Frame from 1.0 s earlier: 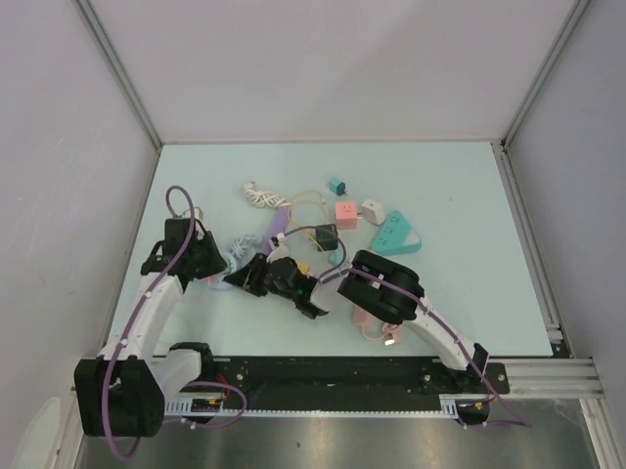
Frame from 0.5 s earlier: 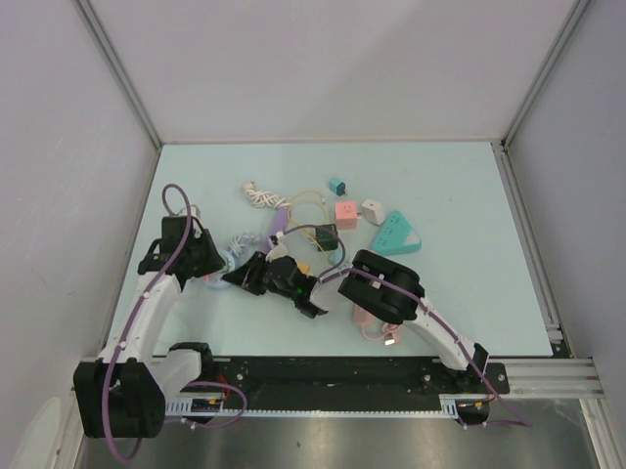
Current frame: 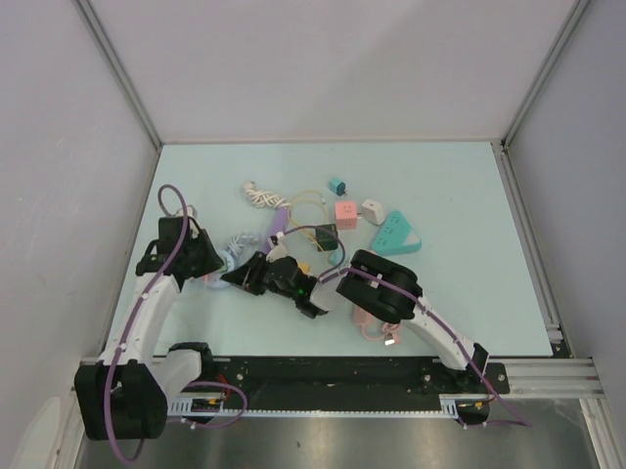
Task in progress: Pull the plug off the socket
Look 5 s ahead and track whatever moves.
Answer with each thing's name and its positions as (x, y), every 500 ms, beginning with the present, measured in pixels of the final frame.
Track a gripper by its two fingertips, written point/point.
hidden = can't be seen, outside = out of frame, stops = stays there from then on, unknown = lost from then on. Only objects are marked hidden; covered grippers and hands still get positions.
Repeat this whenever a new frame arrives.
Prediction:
round light-blue socket: (218, 272) (218, 271) (222, 268) (226, 266) (228, 266) (230, 266) (232, 267) (236, 267) stops
light-green plug with white cable: (219, 263) (219, 263) (211, 250) (198, 230) hidden hidden (207, 254) (207, 254) hidden hidden hidden
coral-pink plug: (206, 270) (206, 270) (210, 266) (213, 262) (215, 261) (217, 262) (219, 263) (223, 263) (225, 265) stops
purple power strip: (274, 234) (274, 234) (275, 234) (276, 234) (277, 234) (279, 234) (280, 234) (284, 234) stops
robot's left gripper: (213, 265)/(219, 262) (213, 265)/(219, 262) (212, 261)/(218, 259) (194, 223)/(200, 220) (181, 235)/(187, 232) (191, 254)/(199, 249) (179, 252)/(207, 235) (203, 244)/(231, 231) (211, 259)/(234, 252) (221, 265)/(229, 263) (224, 266)/(228, 265)
robot's right gripper: (226, 278)/(231, 280) (227, 277)/(233, 279) (226, 275)/(231, 277) (236, 273)/(241, 276) (237, 274)/(242, 277) (240, 275)/(245, 277) (241, 275)/(246, 277) (246, 275)/(252, 277) stops

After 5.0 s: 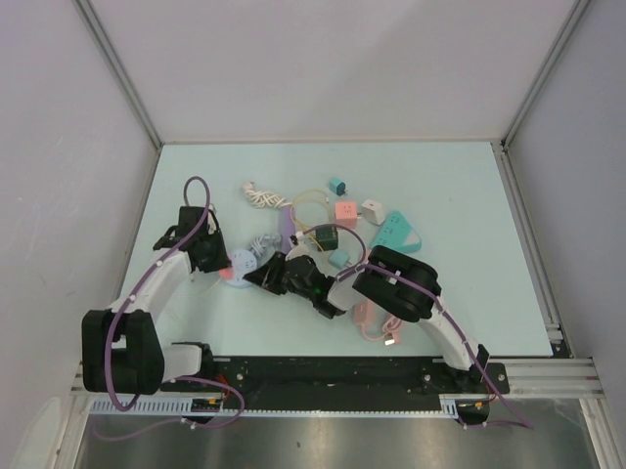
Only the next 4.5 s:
coral-pink plug: (225, 269) (223, 265) (219, 259) (214, 244) (213, 214) (226, 208) (225, 221) (224, 232) stops
robot's left gripper: (224, 266)/(228, 265) (221, 259)/(225, 258) (220, 258)/(224, 257) (210, 247)/(215, 246) (210, 209)/(214, 208) (226, 209)/(230, 206) (207, 203)/(231, 189) (242, 221)/(267, 233) (251, 248)/(273, 262) (251, 249)/(273, 263)
robot's right gripper: (249, 277)/(254, 279) (251, 276)/(256, 278) (251, 276)/(256, 278) (246, 279)/(259, 283) (239, 300)/(266, 295) (278, 297)/(311, 290) (316, 288)/(349, 285) (347, 287)/(380, 287) (364, 291)/(396, 289) (362, 292)/(394, 290)

